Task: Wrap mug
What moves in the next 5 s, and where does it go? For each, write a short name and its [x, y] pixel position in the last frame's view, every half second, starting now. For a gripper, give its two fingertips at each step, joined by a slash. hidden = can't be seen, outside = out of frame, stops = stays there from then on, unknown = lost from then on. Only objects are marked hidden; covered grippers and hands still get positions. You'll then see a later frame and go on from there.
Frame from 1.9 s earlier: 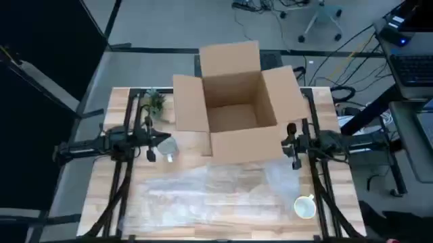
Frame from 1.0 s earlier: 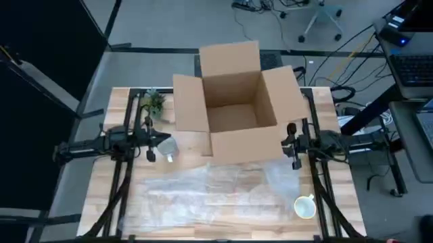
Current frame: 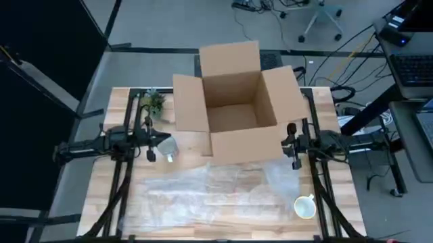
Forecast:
left gripper: [171, 134]/[171, 136] [171, 134]/[171, 136] [171, 134]/[171, 136] [171, 134]/[171, 136] [171, 134]/[171, 136] [170, 134]/[170, 136] [167, 130]/[167, 132] [170, 135]/[169, 137] [170, 158]/[169, 160] [171, 182]/[169, 187] [178, 185]/[175, 198]
right gripper: [281, 142]/[281, 144] [281, 142]/[281, 144] [281, 142]/[281, 144] [281, 142]/[281, 144] [281, 142]/[281, 144] [281, 141]/[281, 144] [281, 140]/[281, 142] [297, 139]/[298, 141] [289, 165]/[291, 168] [271, 191]/[273, 195] [262, 199]/[264, 205]

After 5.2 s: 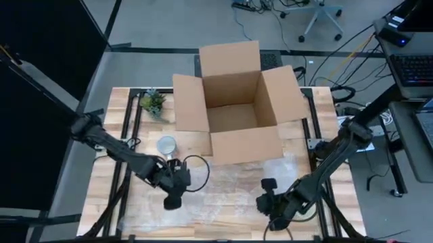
cardboard box: [237, 104] [237, 104] [237, 104] [238, 104] [239, 102] [242, 99] [245, 98] stops
bubble wrap sheet: [170, 198] [171, 198] [175, 182] [178, 162] [176, 141] [173, 129] [171, 126] stops
bubble wrap sheet: [266, 187] [266, 187] [266, 187] [266, 187] [266, 187] [266, 187] [266, 186] [265, 184] [265, 183] [254, 183] [254, 182]
left gripper: [181, 182]/[179, 198] [183, 188]/[182, 194] [170, 178]/[169, 181] [156, 156]/[156, 158] [161, 124]/[162, 125] [170, 109]/[174, 113] [177, 127]/[181, 134] [185, 157]/[186, 167] [192, 188]/[191, 201] [215, 188]/[218, 201] [228, 189]/[228, 200]
right gripper: [258, 200]/[260, 209] [253, 207]/[255, 212] [251, 208]/[253, 212] [250, 207]/[251, 211] [248, 206]/[250, 210] [248, 205]/[249, 209] [247, 204]/[248, 208] [245, 201]/[246, 205] [244, 199]/[244, 202] [220, 198]/[221, 201] [230, 194]/[231, 198]

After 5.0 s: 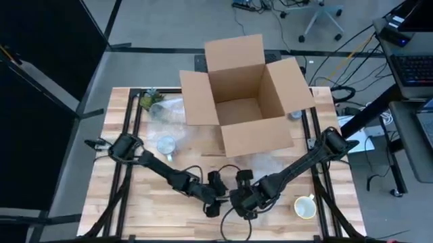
bubble wrap sheet: [254, 182] [248, 186] [244, 189] [242, 190] [239, 190] [239, 190] [239, 191] stops
left gripper: [228, 189]/[228, 200] [207, 189]/[206, 191] [200, 187]/[200, 194] [203, 183]/[205, 192] [196, 186]/[197, 190] [188, 188]/[191, 191] [188, 186]/[193, 194] [179, 189]/[184, 197] stops
right gripper: [230, 194]/[231, 198] [252, 194]/[254, 198] [256, 198]/[258, 203] [239, 192]/[240, 198] [242, 192]/[243, 196] [258, 199]/[259, 204] [242, 196]/[242, 201] [256, 199]/[258, 205] [276, 200]/[280, 206] [296, 200]/[302, 208] [300, 202]/[304, 206]

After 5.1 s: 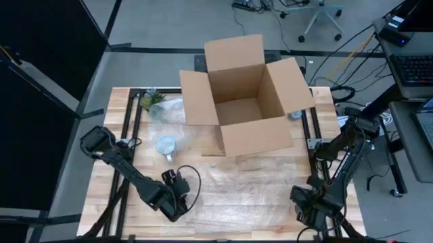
bubble wrap sheet: [237, 193] [237, 193] [237, 193] [237, 193] [237, 193] [237, 193] [237, 193] [237, 193] [237, 193] [231, 193] [218, 193]
left gripper: [181, 190]/[187, 198] [181, 190]/[187, 198] [183, 188]/[187, 196] [184, 186]/[189, 195] [184, 186]/[189, 195] [183, 186]/[188, 195] [183, 186]/[188, 194] [184, 185]/[189, 194] [187, 182]/[192, 193] [191, 181]/[196, 192] [200, 180]/[204, 192]
right gripper: [300, 202]/[303, 205] [302, 197]/[305, 200] [272, 194]/[273, 197] [231, 187]/[232, 190] [224, 181]/[224, 185] [237, 180]/[236, 190] [275, 185]/[271, 196] [302, 189]/[295, 199] [301, 190]/[296, 197] [284, 195]/[283, 198] [249, 190]/[250, 193]

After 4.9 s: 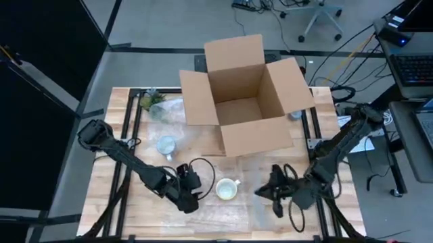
bubble wrap sheet: [221, 193] [208, 193] [209, 193] [210, 193] [211, 193] [211, 193] [209, 192] stops
left gripper: [199, 180]/[203, 192] [206, 178]/[209, 190] [210, 177]/[213, 189] [215, 177]/[217, 189] stops
right gripper: [254, 192]/[255, 194] [227, 186]/[227, 188] [225, 185]/[225, 190] [223, 184]/[223, 193] [227, 193]/[230, 203] [231, 195]/[234, 207] [225, 195]/[228, 205] [224, 194]/[227, 201] [223, 193]/[225, 197] stops

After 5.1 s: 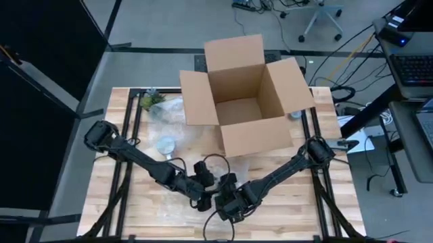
left gripper: [218, 178]/[220, 190] [220, 178]/[221, 190] [221, 178]/[223, 189] [223, 178]/[225, 189] [222, 179]/[223, 191] [220, 181]/[221, 193] [219, 182]/[219, 195] [224, 184]/[223, 196] stops

